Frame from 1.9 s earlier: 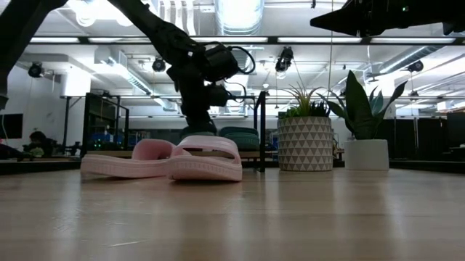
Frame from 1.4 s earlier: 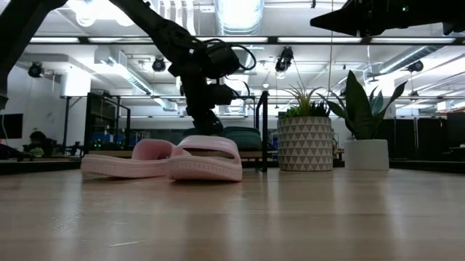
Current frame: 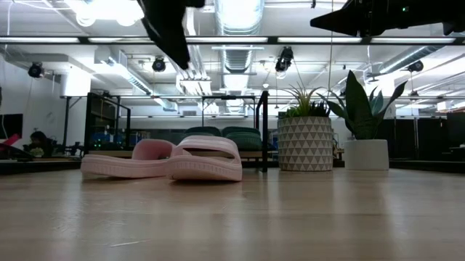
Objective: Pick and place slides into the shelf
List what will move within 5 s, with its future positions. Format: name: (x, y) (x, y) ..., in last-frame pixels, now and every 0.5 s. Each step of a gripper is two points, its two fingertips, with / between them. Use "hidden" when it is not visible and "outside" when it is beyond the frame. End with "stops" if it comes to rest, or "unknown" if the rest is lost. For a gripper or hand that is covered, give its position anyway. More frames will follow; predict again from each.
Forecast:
pink slide sandal: (135, 160) (135, 160) (135, 160) (135, 160) (135, 160) (135, 158) (141, 101) (152, 41) (171, 26) (178, 20) (180, 20)
robot's left gripper: (186, 66)/(189, 58) (163, 75)/(163, 75) (154, 108)/(148, 122) (157, 129)/(150, 147) (161, 138)/(157, 149) (165, 147)/(164, 151) (162, 116)/(162, 116) (195, 33)/(195, 33) (215, 5)/(215, 5) (219, 0)/(219, 0) (219, 0)/(219, 0)
robot's right gripper: (309, 25)/(308, 25) (309, 25)/(308, 25) (309, 25)/(308, 25) (309, 25)/(308, 25) (309, 25)/(308, 25) (309, 25)/(308, 25) (309, 25)/(308, 25) outside outside (266, 8)/(252, 1) (252, 15)/(251, 15)

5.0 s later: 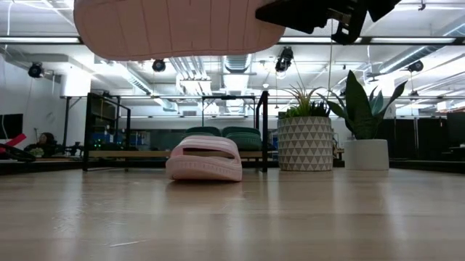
pink slide sandal: (179, 20) (191, 35) (218, 62) (220, 50) (215, 42) (211, 40) (208, 40) (213, 47) (221, 47) (229, 45) (229, 47)
robot's left gripper: (219, 0)/(219, 0) (207, 6)/(208, 12) (177, 3)/(181, 6) (179, 29)/(183, 42) (181, 33)/(186, 48) (184, 43)/(185, 46) (179, 47)/(178, 50) (183, 57)/(182, 60) (196, 52)/(195, 54) (202, 51)/(201, 53) (199, 44)/(200, 53)
robot's right gripper: (252, 15)/(250, 14) (249, 32)/(248, 31) (251, 54)/(251, 53) (249, 44)/(249, 43) (246, 39)/(246, 38) (244, 31)/(244, 30) (260, 51)/(258, 47) (279, 8)/(274, 7) (261, 20)/(256, 14) (244, 34)/(239, 27) (244, 34)/(244, 34)

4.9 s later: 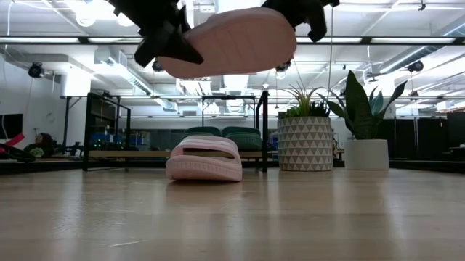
pink slide sandal: (228, 44) (238, 65) (226, 82) (235, 81) (228, 61) (226, 51) (225, 44) (206, 45) (203, 23) (215, 8) (222, 3)
robot's left gripper: (201, 46)/(201, 53) (193, 38)/(196, 55) (210, 40)/(213, 60) (195, 43)/(198, 63) (192, 45)/(194, 64) (191, 52)/(193, 64) (190, 55)/(190, 58) (171, 57)/(171, 60) (178, 47)/(178, 50) (195, 26)/(195, 29) (203, 22)/(204, 25)
robot's right gripper: (243, 32)/(243, 32) (249, 50)/(249, 50) (232, 63)/(232, 63) (247, 68)/(247, 68) (237, 43)/(237, 43) (233, 32)/(233, 32) (230, 21)/(230, 21) (243, 13)/(245, 4) outside outside outside

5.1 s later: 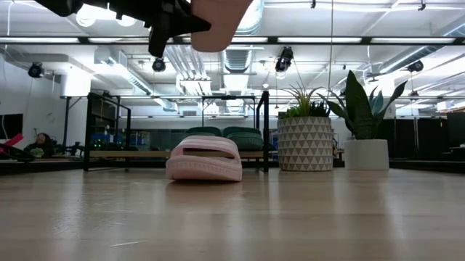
pink slide sandal: (223, 2) (225, 2) (228, 2) (228, 14) (226, 44) (225, 75) (221, 69) (217, 63) (212, 60) (201, 67) (172, 76)
robot's left gripper: (204, 21)/(205, 23) (206, 15)/(207, 18) (206, 16)/(207, 18) (187, 18)/(194, 31) (184, 9)/(190, 19) (200, 23)/(204, 38) (199, 33)/(204, 48) (197, 36)/(202, 51) (199, 41)/(201, 45) (191, 44)/(191, 44) (164, 54)/(164, 54)
robot's right gripper: outside outside outside outside (239, 53)/(239, 50) (227, 64)/(226, 62) (223, 51)/(222, 48) (218, 38)/(217, 36) (214, 26)/(213, 24) (218, 34)/(218, 25) (235, 39)/(235, 29)

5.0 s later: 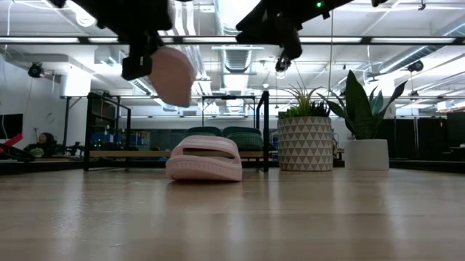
pink slide sandal: (172, 76) (155, 95) (143, 117) (142, 127) (144, 134) (145, 138) (145, 138) (145, 138) (142, 138) (135, 136) (133, 130)
robot's left gripper: (164, 54)/(164, 54) (142, 72)/(142, 72) (140, 98)/(140, 98) (144, 120)/(144, 120) (147, 129)/(146, 134) (146, 117)/(148, 128) (151, 122)/(156, 132) (155, 126)/(158, 139) (150, 130)/(150, 135) (144, 123)/(144, 124) (147, 113)/(147, 113)
robot's right gripper: (235, 39)/(235, 29) (263, 12)/(261, 8) (262, 21)/(260, 16) (261, 25)/(259, 20) (261, 25)/(259, 20) (261, 25)/(259, 20) (261, 26)/(259, 21) (263, 33)/(261, 28) (264, 35)/(262, 31) stops

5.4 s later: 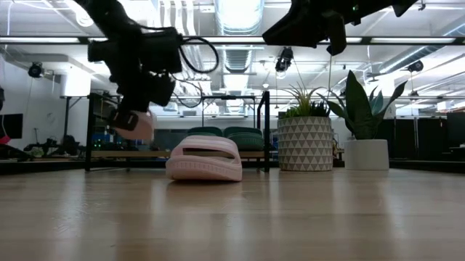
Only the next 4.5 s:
pink slide sandal: (134, 125) (132, 131) (131, 137) (129, 138) (129, 134) (125, 137) stops
robot's left gripper: (143, 110)/(143, 110) (139, 119)/(139, 119) (137, 128)/(136, 130) (141, 124)/(133, 137) (148, 104)/(141, 120) (138, 112)/(132, 125) (150, 120)/(149, 131) (153, 129)/(150, 143) (141, 129)/(136, 143) (147, 113)/(145, 125)
robot's right gripper: (264, 42)/(262, 39) (264, 44)/(262, 41) (265, 45)/(263, 42) (266, 48)/(264, 45) stops

